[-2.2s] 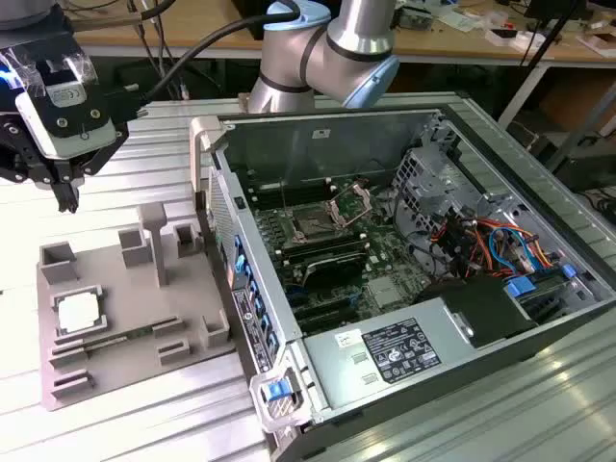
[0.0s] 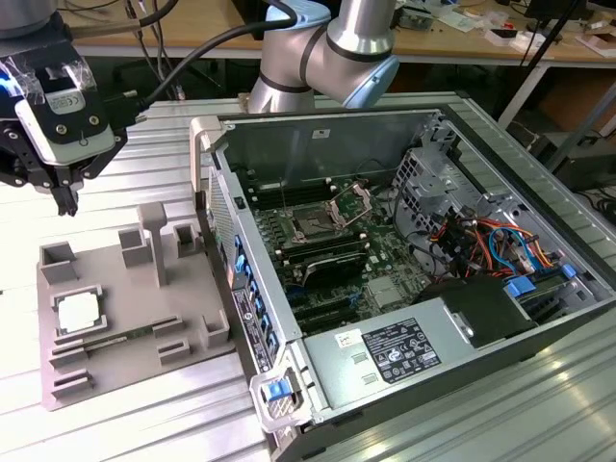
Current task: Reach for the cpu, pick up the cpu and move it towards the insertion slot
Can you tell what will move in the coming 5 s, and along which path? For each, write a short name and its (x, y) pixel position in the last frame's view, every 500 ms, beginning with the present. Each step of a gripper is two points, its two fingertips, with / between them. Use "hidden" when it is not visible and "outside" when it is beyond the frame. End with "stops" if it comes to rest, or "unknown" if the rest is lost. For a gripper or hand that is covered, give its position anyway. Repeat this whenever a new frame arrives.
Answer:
gripper: (70, 204)/(69, 204) (69, 205)/(69, 205) (69, 206)/(69, 206) (69, 207)/(69, 207) (70, 210)/(70, 210) (71, 211)/(70, 211) (71, 212)/(70, 212) stops

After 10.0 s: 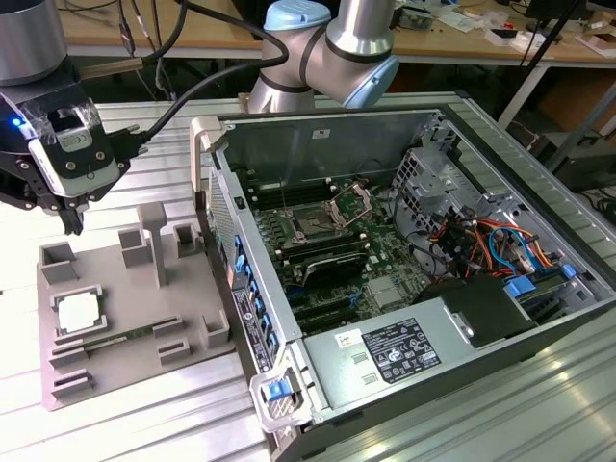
gripper: (75, 223)/(74, 224) (75, 224)/(75, 224) (75, 224)/(75, 225) (78, 231)/(77, 231) (78, 232)/(77, 232) stops

